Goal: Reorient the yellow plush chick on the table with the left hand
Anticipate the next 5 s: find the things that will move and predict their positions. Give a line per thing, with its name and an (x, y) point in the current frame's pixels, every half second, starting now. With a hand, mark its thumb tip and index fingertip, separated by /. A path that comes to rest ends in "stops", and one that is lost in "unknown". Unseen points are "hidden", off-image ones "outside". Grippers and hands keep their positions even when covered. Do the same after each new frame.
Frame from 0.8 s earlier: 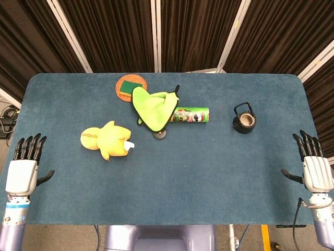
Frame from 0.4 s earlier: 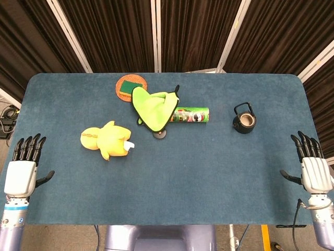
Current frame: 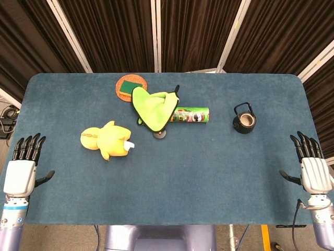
yellow plush chick: (108, 140) (108, 140) (108, 140) (108, 140) (110, 141) (112, 141) (108, 140) (102, 136) (103, 136) stops
left robot hand: (54, 171)/(45, 137) (50, 161)/(50, 136) (68, 151)/(72, 129) (89, 144)/(96, 124) (104, 144)/(111, 125) (113, 147)/(121, 127) (109, 146)/(117, 126) (97, 142)/(105, 122) (102, 142)/(109, 123) (119, 146)/(128, 127) (104, 150)/(113, 128)
right robot hand: (280, 171)/(291, 135) (279, 172)/(290, 136) (281, 171)/(293, 136) (284, 171)/(297, 135) (285, 170)/(299, 134) (285, 170)/(300, 134) (284, 171)/(298, 135) stops

